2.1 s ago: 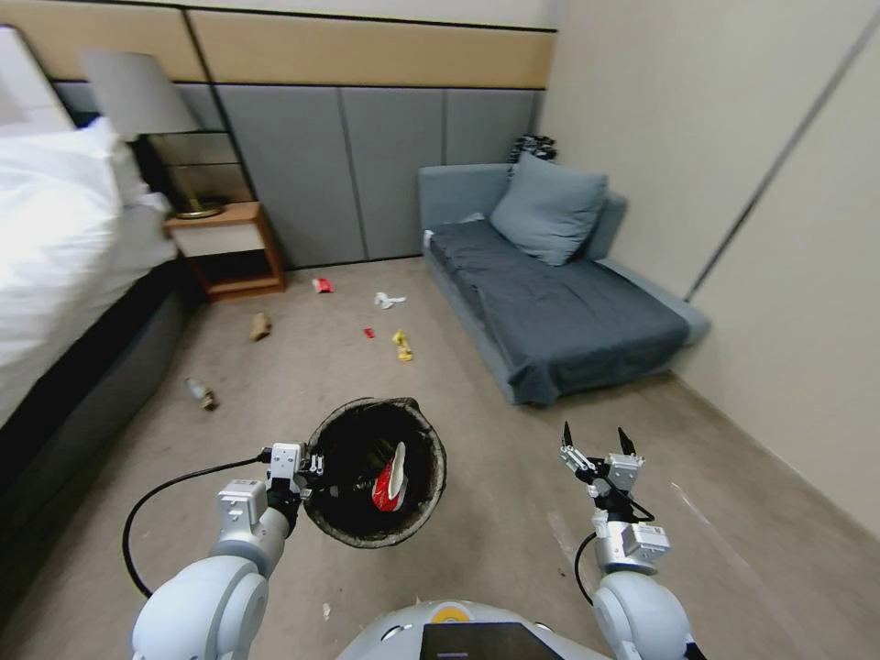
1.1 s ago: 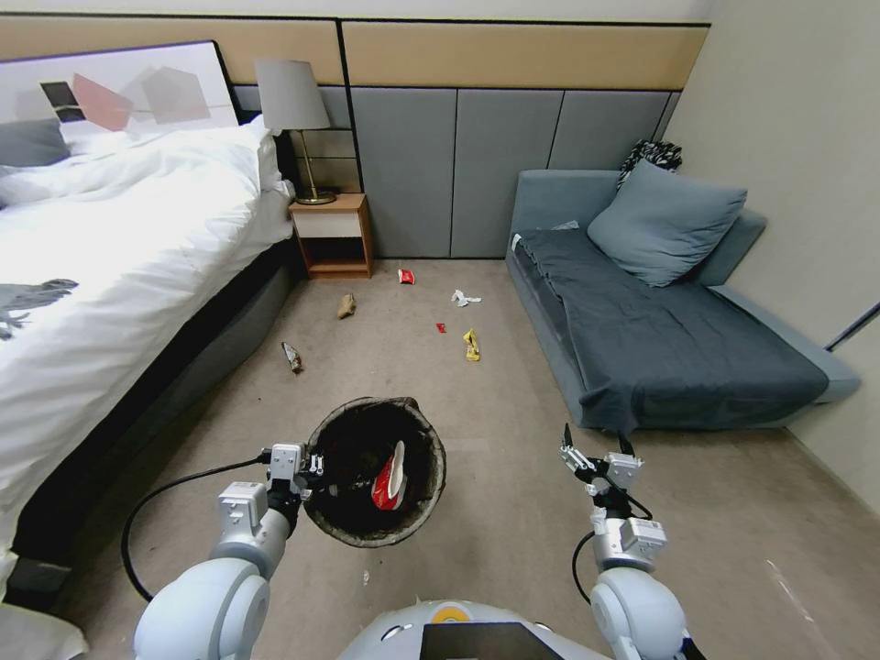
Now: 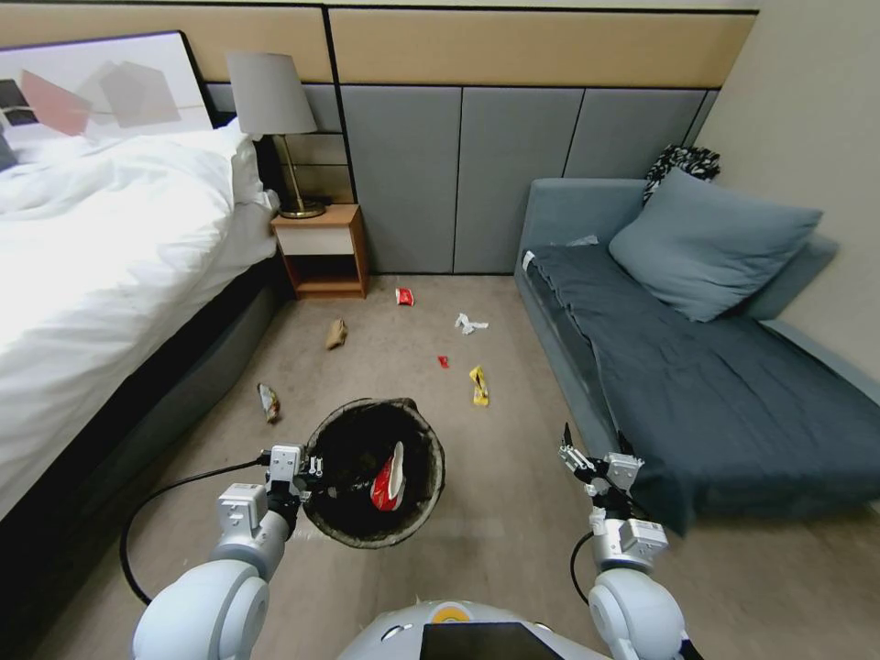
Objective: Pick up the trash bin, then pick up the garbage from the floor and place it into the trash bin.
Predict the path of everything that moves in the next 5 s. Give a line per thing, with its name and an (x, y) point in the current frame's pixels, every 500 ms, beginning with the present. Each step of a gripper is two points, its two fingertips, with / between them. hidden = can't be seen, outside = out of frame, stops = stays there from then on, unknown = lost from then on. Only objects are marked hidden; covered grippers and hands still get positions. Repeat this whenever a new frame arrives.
yellow snack wrapper: (478, 386) (486, 429) (494, 473) (498, 488) stops
small red wrapper: (443, 362) (446, 396) (448, 431) (448, 444) stops
robot's right gripper: (618, 434)/(565, 426) (616, 434)/(563, 425) (616, 434)/(563, 426) (610, 436)/(558, 428) (552, 445)/(512, 445) (517, 454)/(482, 456) (509, 473)/(477, 476) (525, 475)/(493, 477) (520, 474)/(488, 477) (515, 480)/(484, 484) (510, 482)/(487, 485)

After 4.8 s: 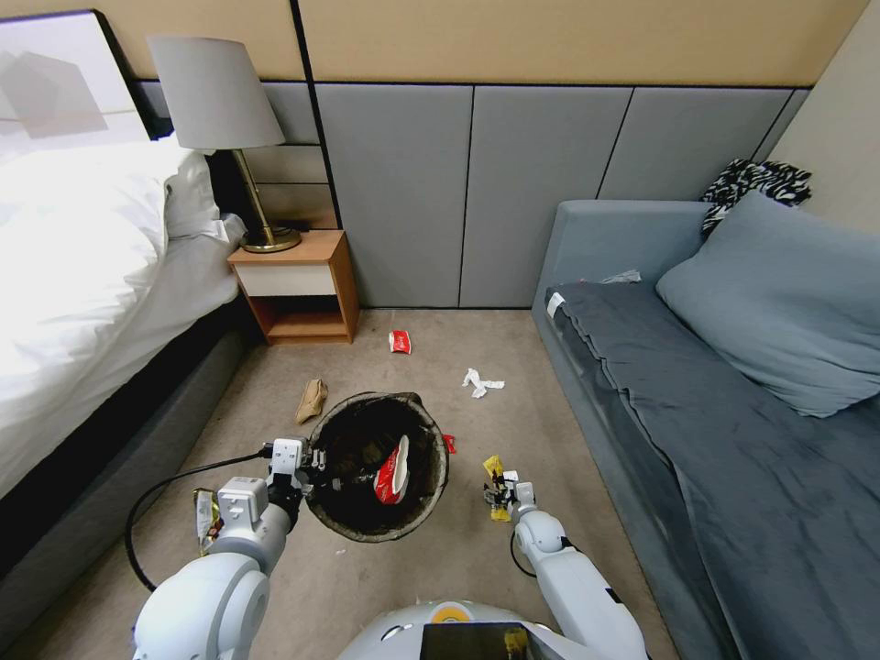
yellow snack wrapper: (498, 488) (499, 488) (500, 490) (507, 441) (499, 371) (419, 356) (367, 404) (357, 433) (374, 469) stops
robot's right gripper: (513, 482)/(484, 486) (504, 484)/(492, 486) (499, 485)/(499, 485) (513, 418)/(512, 418) (487, 358)/(487, 358) (400, 354)/(400, 354) (357, 398)/(357, 399) (375, 401)/(353, 414) (400, 388)/(355, 413) (471, 360)/(425, 370) (555, 364)/(504, 372)

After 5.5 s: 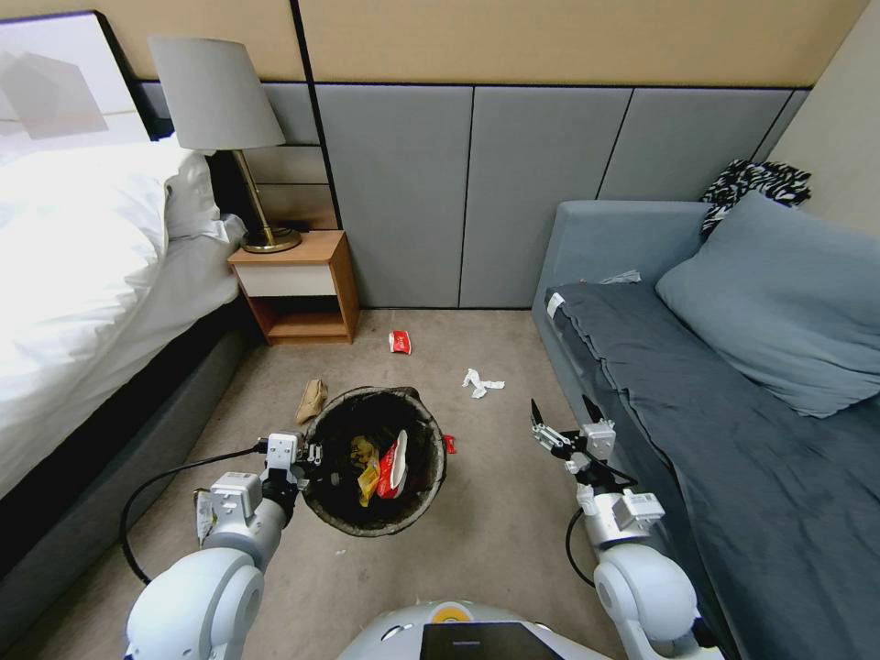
black trash bin: (374, 461) (354, 471) (345, 476) (345, 476) (346, 476) (346, 476) (348, 478) (352, 477) stops
crushed red paper cup: (393, 467) (375, 477) (366, 481) (366, 481) (367, 480) (367, 481) (367, 483) (372, 483) stops
yellow snack wrapper: (366, 469) (347, 480) (338, 484) (339, 484) (339, 483) (340, 484) (341, 486) (344, 486) (348, 487) stops
small red wrapper: (448, 444) (448, 444) (448, 444) (449, 451) (449, 467) (451, 488) stops
robot's left gripper: (323, 431)/(324, 431) (302, 443)/(303, 443) (294, 447)/(295, 447) (294, 444)/(295, 444) (295, 445)/(296, 445) (295, 446)/(296, 446) (296, 448)/(297, 448) (302, 446)/(303, 446) (307, 446)/(307, 446) stops
robot's right gripper: (585, 401)/(533, 404) (590, 415)/(538, 417) (586, 421)/(535, 423) (587, 423)/(535, 425) (587, 424)/(536, 426) (583, 424)/(532, 427) (545, 441)/(503, 450) (508, 452)/(474, 465) (487, 467)/(459, 486) (478, 471)/(453, 491) (473, 472)/(449, 492)

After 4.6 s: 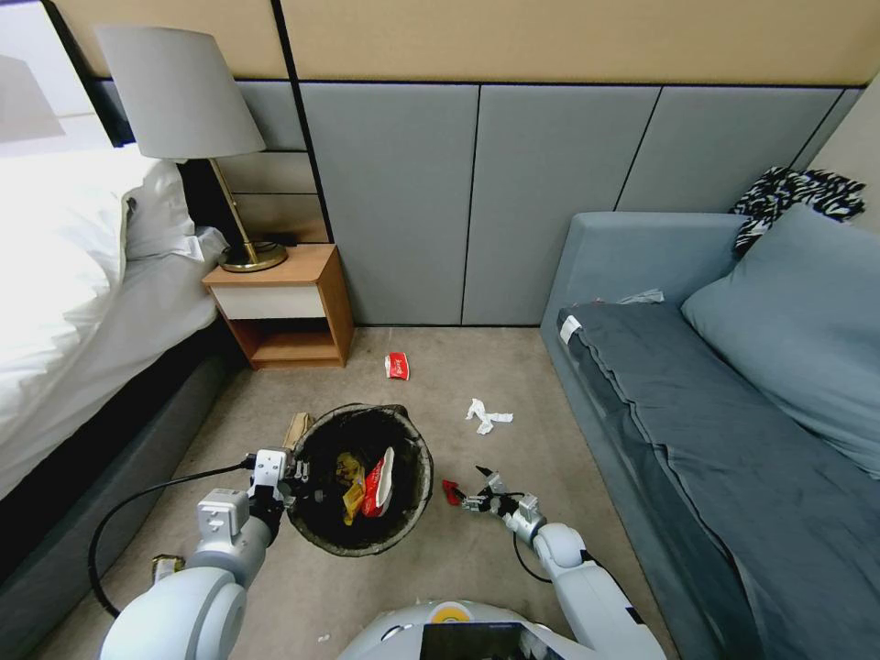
small red wrapper: (451, 492) (451, 492) (451, 492) (451, 492) (451, 492) (451, 492) (451, 492) (451, 492) (453, 492) (458, 484) (471, 444)
robot's right gripper: (476, 470)/(451, 490) (474, 475)/(449, 495) (471, 480)/(447, 501) (469, 480)/(445, 501) (466, 481)/(443, 502) (461, 479)/(437, 500) (461, 482)/(437, 502) (457, 486)/(439, 501) (453, 490)/(445, 498) (450, 490)/(450, 490) (463, 444)/(463, 444)

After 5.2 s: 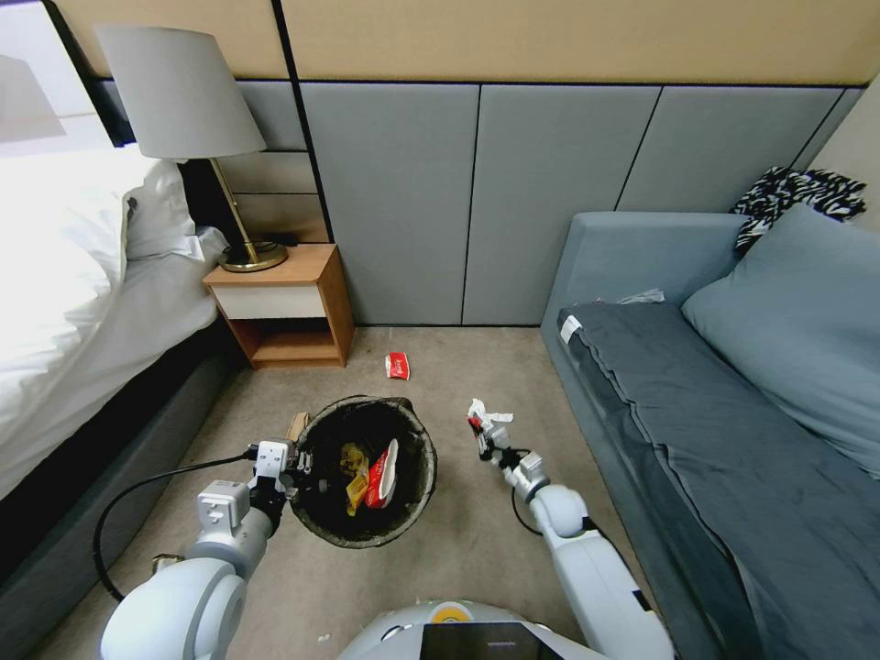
small red wrapper: (476, 428) (463, 374) (408, 383) (365, 408) (358, 435) (376, 453) hidden hidden hidden hidden hidden
robot's right gripper: (469, 423)/(469, 423) (470, 392)/(470, 392) (438, 351)/(438, 351) (348, 413)/(348, 413) (353, 438)/(348, 442) (370, 427)/(340, 450) (398, 400)/(350, 431) (502, 338)/(451, 353) (593, 351)/(537, 356) (634, 409)/(576, 409) (628, 414)/(571, 414)

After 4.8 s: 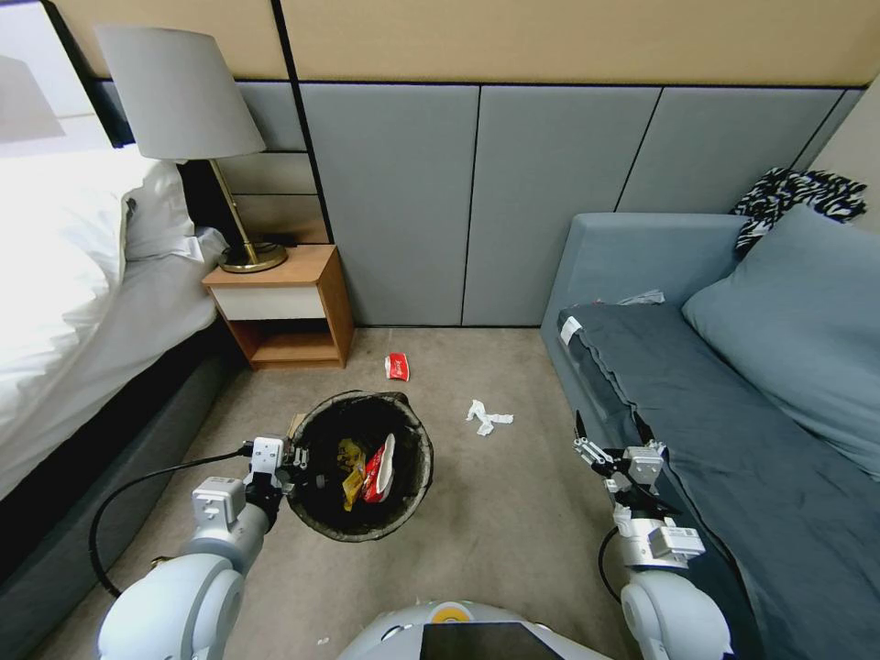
robot's right gripper: (632, 416)/(575, 414) (626, 416)/(569, 415) (624, 420)/(567, 419) (624, 422)/(568, 421) (623, 423)/(566, 423) (617, 424)/(562, 424) (614, 425)/(559, 424) (581, 440)/(535, 440) (541, 465)/(505, 465) (522, 482)/(489, 484) (513, 488)/(481, 493)

